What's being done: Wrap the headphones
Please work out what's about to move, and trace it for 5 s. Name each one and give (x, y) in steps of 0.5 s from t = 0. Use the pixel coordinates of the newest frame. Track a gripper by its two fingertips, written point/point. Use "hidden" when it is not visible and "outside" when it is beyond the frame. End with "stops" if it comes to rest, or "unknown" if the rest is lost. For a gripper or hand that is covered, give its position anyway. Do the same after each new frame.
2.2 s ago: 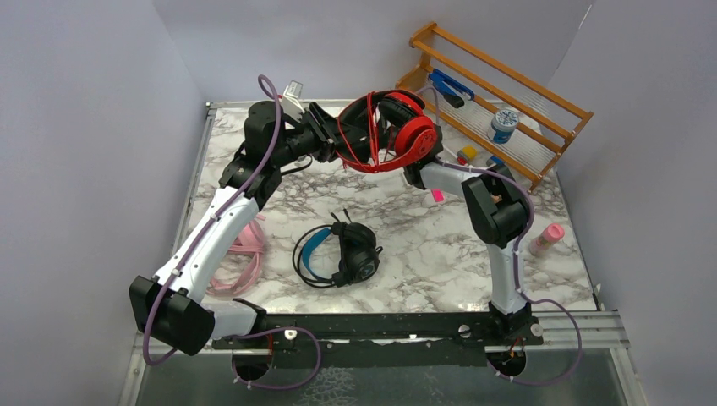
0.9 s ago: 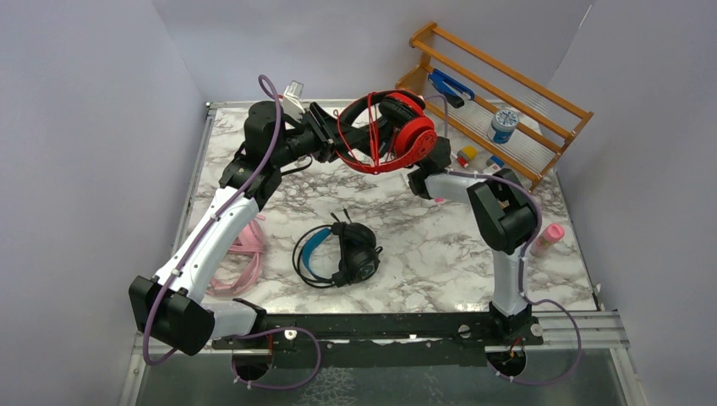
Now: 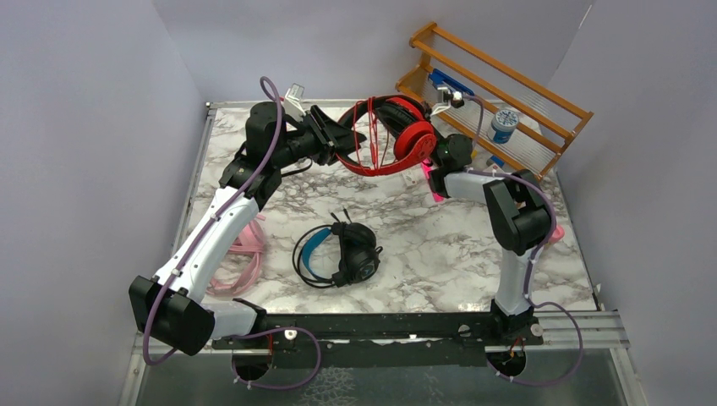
red headphones with red cable: (385, 136) (385, 140) (388, 135) (378, 138) (362, 150) (357, 153) (352, 154) (350, 150) (344, 147) (341, 147) (337, 149)
robot's left gripper: (362, 143)/(366, 137) (361, 150)/(366, 143) (364, 138)/(368, 133) (356, 149)/(361, 144) (335, 165)/(338, 160) (331, 175)/(333, 171) (330, 174)/(333, 169) (328, 172)/(331, 167) (315, 165)/(319, 162) (311, 164)/(317, 160) (299, 169)/(313, 159)
robot's right gripper: (375, 108)/(375, 108) (395, 105)/(396, 105) (389, 133)/(389, 133) (376, 163)/(376, 163) (357, 172)/(357, 172) (354, 177)/(354, 178) (354, 179)/(355, 180) (355, 178)/(356, 180) (354, 177)/(356, 179) (362, 158)/(366, 160) (376, 146)/(383, 146)

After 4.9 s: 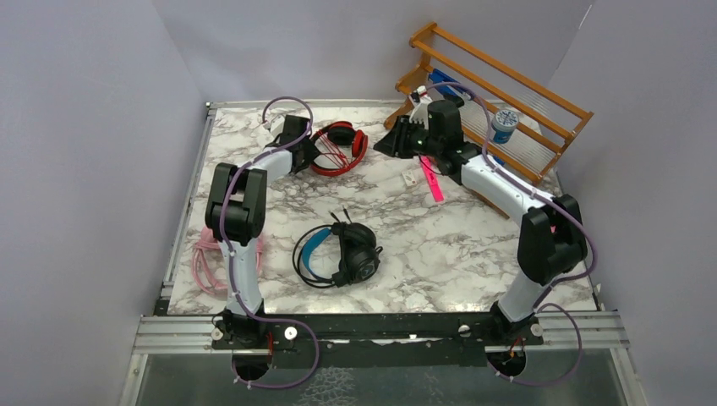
robot's left gripper: (301, 167)/(313, 158) (290, 183)/(310, 171) (287, 181)/(307, 170) (293, 162)/(315, 149) (292, 168)/(314, 157) (281, 165)/(305, 155) (278, 167)/(301, 156) (290, 157)/(307, 147) (278, 170)/(287, 162) (285, 166)/(293, 158) (281, 169)/(291, 156)
robot's right gripper: (374, 147)/(380, 147) (381, 153)/(393, 150) (384, 148)/(397, 144) (386, 147)/(399, 143) (386, 147)/(400, 143) (387, 147)/(400, 143) (388, 145)/(402, 141) (388, 146)/(402, 142) (388, 146)/(402, 142) (388, 146)/(402, 142) (365, 152)/(379, 150)

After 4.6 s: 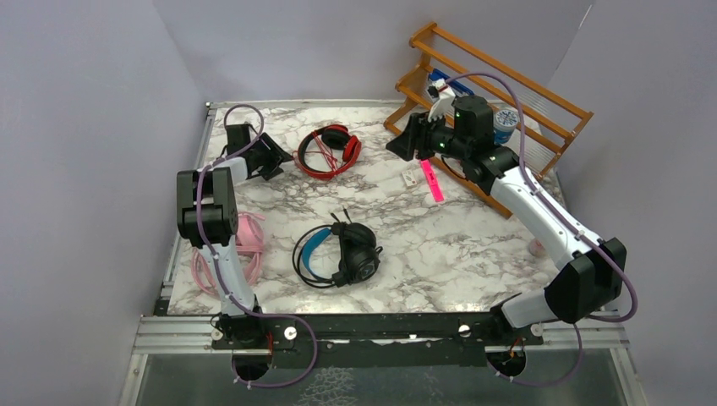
robot's left gripper: (283, 169)/(292, 158) (282, 167)/(292, 153) (285, 167)/(292, 156) (288, 166)/(291, 161) (291, 161)/(291, 161) (292, 156)/(292, 156) (304, 145)/(304, 145) (311, 137)/(311, 137) (312, 137)/(312, 137) (309, 143)/(310, 142) (303, 148)/(311, 140)
robot's right gripper: (387, 146)/(400, 142) (355, 149)/(368, 147) (343, 146)/(357, 145) (342, 148)/(356, 147) (338, 152)/(359, 150) (341, 149)/(362, 147) (341, 161)/(360, 159) (343, 159)/(355, 158) (345, 158)/(355, 157) (336, 155)/(354, 153) (334, 145)/(358, 141)

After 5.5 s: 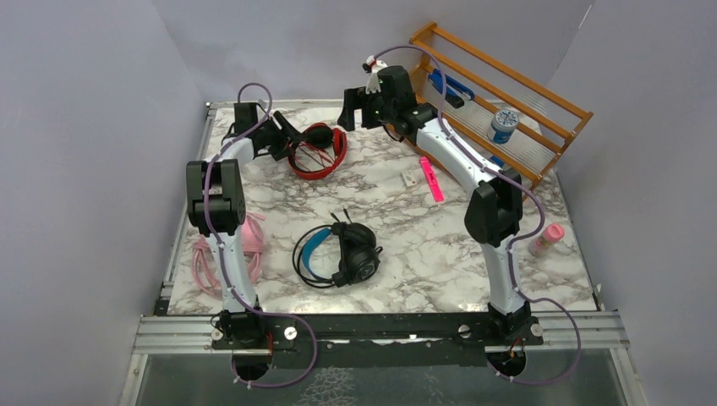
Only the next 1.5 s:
robot's left gripper: (295, 150)/(306, 138) (279, 148)/(292, 134) (271, 133)/(289, 120) (285, 56)/(312, 59)
robot's right gripper: (338, 123)/(363, 118) (343, 133)/(368, 127) (362, 125)/(391, 115) (447, 106)/(486, 89)

